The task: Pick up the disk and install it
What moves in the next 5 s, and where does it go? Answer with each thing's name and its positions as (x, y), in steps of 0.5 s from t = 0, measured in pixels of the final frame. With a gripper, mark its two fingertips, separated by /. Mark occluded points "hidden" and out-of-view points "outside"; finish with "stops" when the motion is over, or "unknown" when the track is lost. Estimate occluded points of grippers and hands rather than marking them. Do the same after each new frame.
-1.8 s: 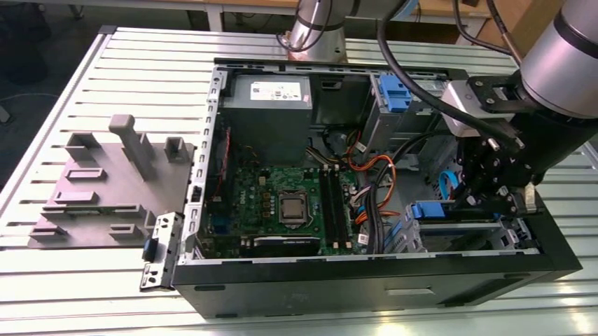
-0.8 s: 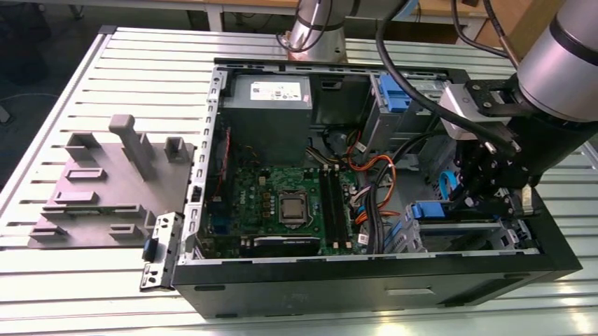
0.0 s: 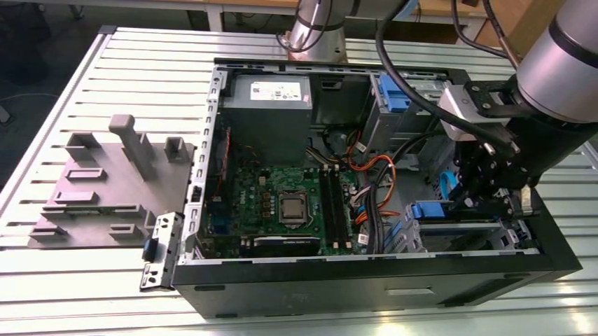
orange power cable with black connector: (453, 191) (454, 190) (455, 189) (456, 188) (457, 186) (457, 186) (457, 186) (457, 186) (462, 182) stops
black robot gripper: (448, 200)/(452, 204) (451, 197)/(455, 202) (453, 195)/(458, 200) (456, 192)/(461, 197) (459, 190)/(464, 195) (459, 188)/(463, 193) (457, 187)/(462, 192) (457, 187)/(462, 192) (462, 188)/(467, 193) stops

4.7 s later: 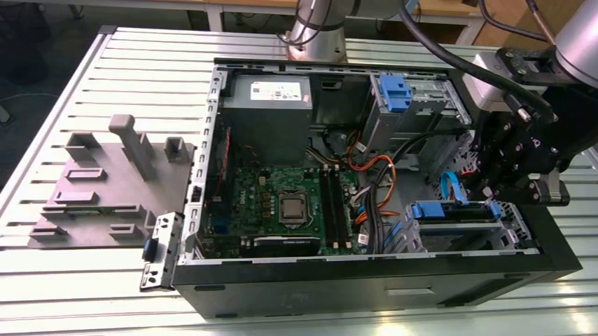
black robot gripper: (465, 188)/(470, 193) (465, 187)/(470, 193) (466, 186)/(470, 192) (467, 185)/(472, 191) (468, 184)/(472, 189) (468, 183)/(473, 188) (469, 182)/(474, 188) (470, 181)/(474, 187) stops

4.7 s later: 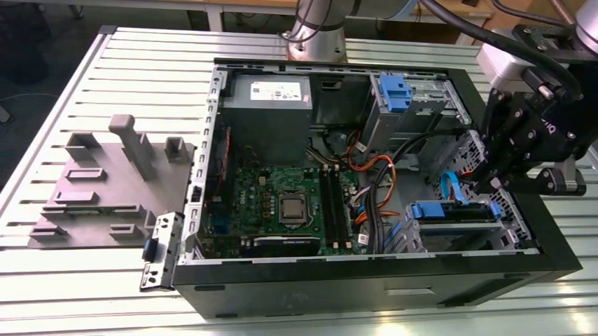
black robot gripper: (472, 178)/(477, 184) (475, 178)/(479, 184) (478, 178)/(482, 184) (480, 178)/(485, 184) stops

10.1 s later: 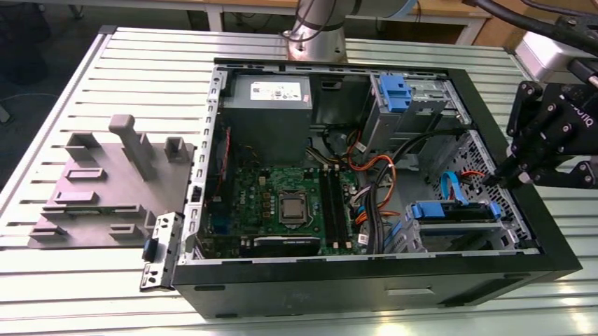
black robot gripper: (491, 175)/(496, 180) (489, 173)/(494, 179) (487, 172)/(491, 177) (485, 171)/(489, 176) (483, 170)/(487, 176) (483, 170)/(488, 175) (485, 167)/(489, 173) (488, 155)/(492, 160) (491, 151)/(495, 156) stops

